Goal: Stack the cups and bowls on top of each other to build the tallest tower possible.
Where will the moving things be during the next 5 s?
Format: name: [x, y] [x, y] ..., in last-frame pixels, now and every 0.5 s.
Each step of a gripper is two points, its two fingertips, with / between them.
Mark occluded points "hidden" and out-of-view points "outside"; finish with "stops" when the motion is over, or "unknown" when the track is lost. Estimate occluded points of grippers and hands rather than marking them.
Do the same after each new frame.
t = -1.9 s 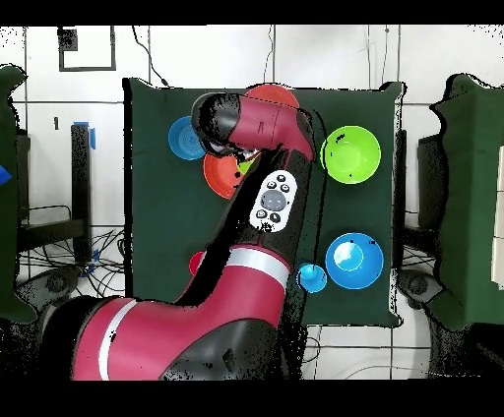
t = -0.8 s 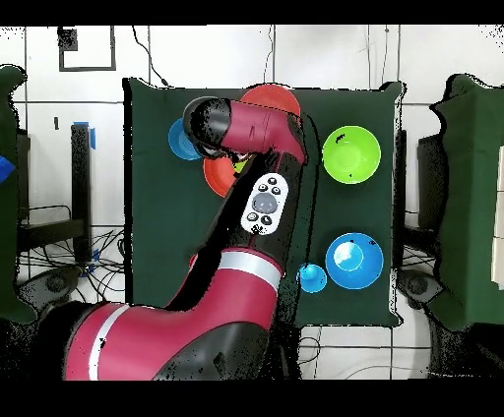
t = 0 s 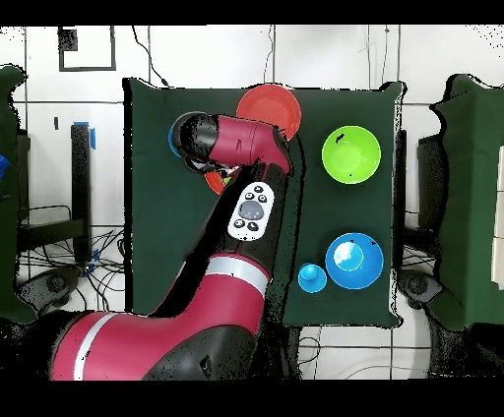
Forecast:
small green cup: [239, 175] [237, 170] [231, 167] [223, 172] [220, 175] [218, 180] [218, 184] [222, 181] [230, 172] [235, 174] [234, 181]
gripper: [232, 162]/[232, 162] [231, 157]/[231, 157] [220, 155]/[220, 155] [214, 159]/[214, 159] [211, 165]/[211, 165] [212, 169]/[212, 169] [213, 176]/[213, 176] [215, 171]/[215, 171] [223, 159]/[223, 159] [227, 160]/[227, 160] [229, 170]/[229, 170]

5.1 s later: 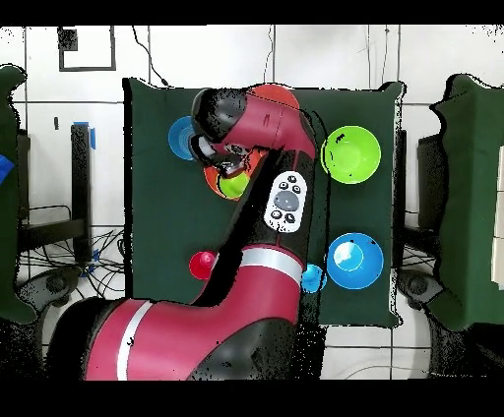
small green cup: [234, 183] [222, 184] [217, 181] [220, 179] [224, 182] [226, 184] [228, 180] [228, 177] [228, 173] stops
gripper: [228, 171]/[228, 171] [217, 173]/[217, 173] [210, 172]/[210, 172] [216, 168]/[216, 168] [219, 172]/[219, 172] [221, 174]/[221, 174] [222, 169]/[222, 169] [222, 167]/[222, 167] [222, 161]/[222, 161] stops

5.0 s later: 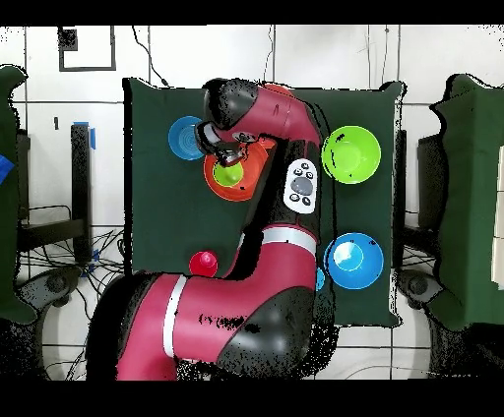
gripper: [223, 161]/[223, 161] [220, 152]/[227, 165] [221, 153]/[228, 166] [219, 153]/[227, 166] [219, 148]/[226, 161] [218, 142]/[226, 155] [219, 135]/[227, 150] [219, 121]/[228, 138] [243, 102]/[254, 120] [272, 75]/[283, 93] [285, 74]/[297, 92]

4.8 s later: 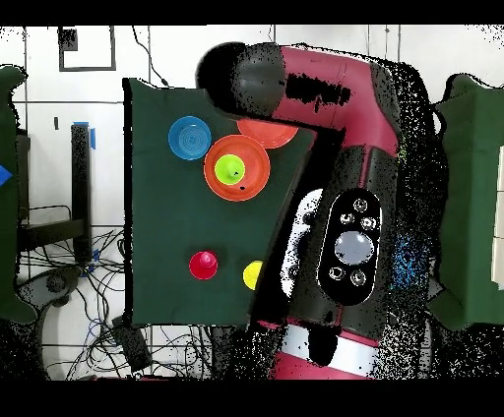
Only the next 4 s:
gripper: [280, 71]/[291, 90] [287, 75]/[298, 92] [294, 71]/[306, 88] [298, 63]/[312, 79] [297, 63]/[311, 79] [300, 65]/[315, 81] [304, 90]/[316, 105] [297, 146]/[308, 159] [300, 136]/[310, 149]

